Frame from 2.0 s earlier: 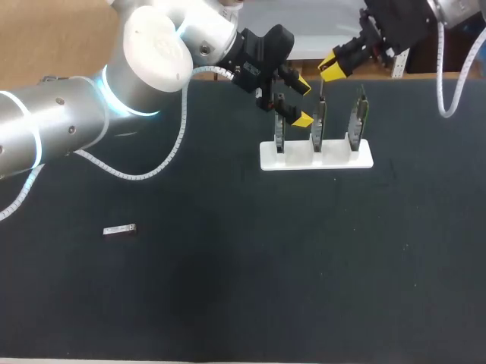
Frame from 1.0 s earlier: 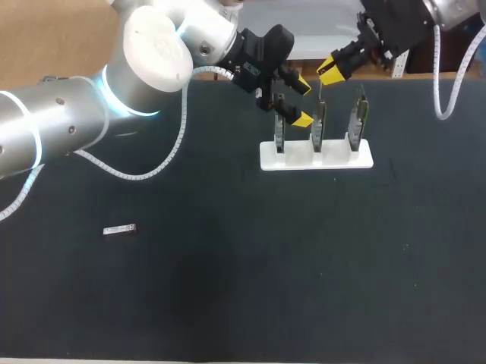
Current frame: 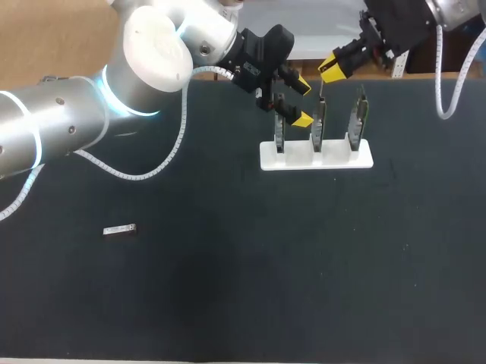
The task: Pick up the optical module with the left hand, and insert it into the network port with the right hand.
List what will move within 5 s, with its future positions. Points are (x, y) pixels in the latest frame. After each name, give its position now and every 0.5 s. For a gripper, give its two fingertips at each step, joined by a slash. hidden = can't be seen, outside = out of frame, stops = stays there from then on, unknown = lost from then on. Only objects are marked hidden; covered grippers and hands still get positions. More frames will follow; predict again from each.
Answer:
robot's right gripper: (323, 78)/(322, 74) (323, 78)/(321, 74) (324, 78)/(322, 74) (322, 77)/(320, 73) (322, 79)/(321, 75) (323, 80)/(321, 76) (323, 80)/(321, 76) (323, 81)/(322, 77) (323, 85)/(321, 81) (325, 84)/(318, 68) (333, 75)/(323, 56)

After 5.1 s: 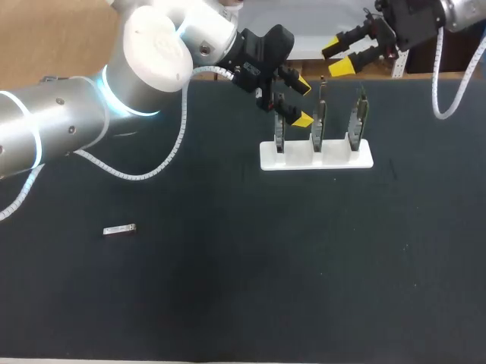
silver optical module: (322, 90) (322, 90) (322, 90) (322, 91) (322, 96) (321, 102) stops
robot's right gripper: (330, 72)/(323, 56) (324, 69)/(324, 69) (322, 71)/(322, 71) (322, 75)/(322, 74) (322, 81)/(322, 81) (321, 87)/(321, 87) (321, 89)/(321, 89) (320, 91)/(320, 91) (320, 86)/(320, 86) (337, 73)/(337, 73) (366, 79)/(366, 79)

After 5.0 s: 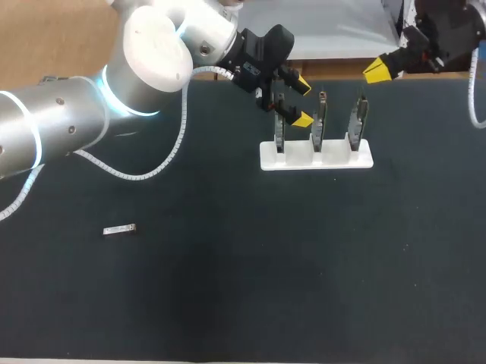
robot's left gripper: (307, 93)/(309, 122) (307, 93)/(309, 122) (307, 93)/(309, 122) (307, 93)/(309, 122) (307, 91)/(309, 121) (292, 63)/(292, 97) (238, 72)/(234, 112) (173, 120)/(173, 162) (146, 163)/(146, 206) (119, 198)/(119, 239) (107, 212)/(109, 253)
robot's right gripper: (366, 79)/(366, 79) (382, 83)/(382, 83) (384, 85)/(384, 85) (384, 86)/(384, 85) (388, 93)/(379, 78) (391, 97)/(377, 75) stops

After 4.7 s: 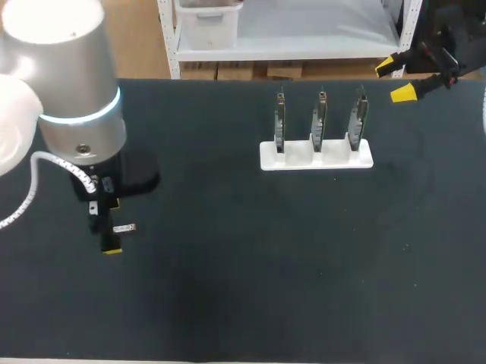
robot's left gripper: (113, 209)/(114, 249) (105, 211)/(108, 252) (107, 214)/(109, 252) (111, 219)/(111, 257) (110, 219)/(111, 257) (110, 222)/(110, 252) (112, 229)/(112, 233) (119, 213)/(118, 221) (114, 211)/(112, 246) (112, 213)/(112, 251) (112, 225)/(113, 250)

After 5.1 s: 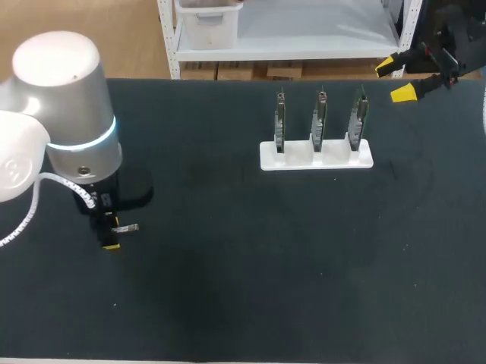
silver optical module: (122, 230) (125, 229) (151, 161) (188, 83) (245, 32) (295, 30) (345, 28) (363, 42) (368, 47) (368, 56) (369, 66)
robot's left gripper: (112, 229)/(113, 247) (115, 232)/(115, 237) (139, 166)/(141, 172) (183, 86)/(185, 92) (240, 36)/(243, 42) (298, 26)/(299, 32) (342, 37)/(343, 42) (361, 55)/(362, 60) (370, 58)/(371, 63) (365, 64)/(367, 69) (367, 75)/(368, 79)

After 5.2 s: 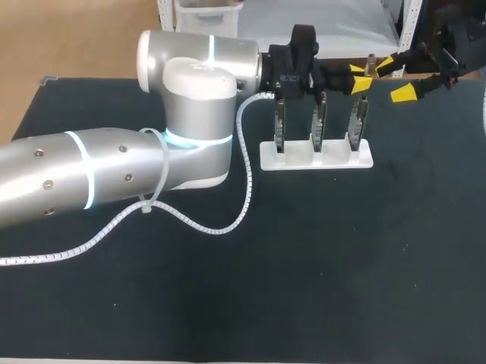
robot's right gripper: (391, 97)/(377, 75) (391, 97)/(377, 75) (391, 97)/(377, 75) (391, 97)/(377, 75) (391, 97)/(377, 75) (391, 97)/(377, 74) (387, 84)/(373, 59) (382, 82)/(367, 58) (378, 78)/(363, 53) stops

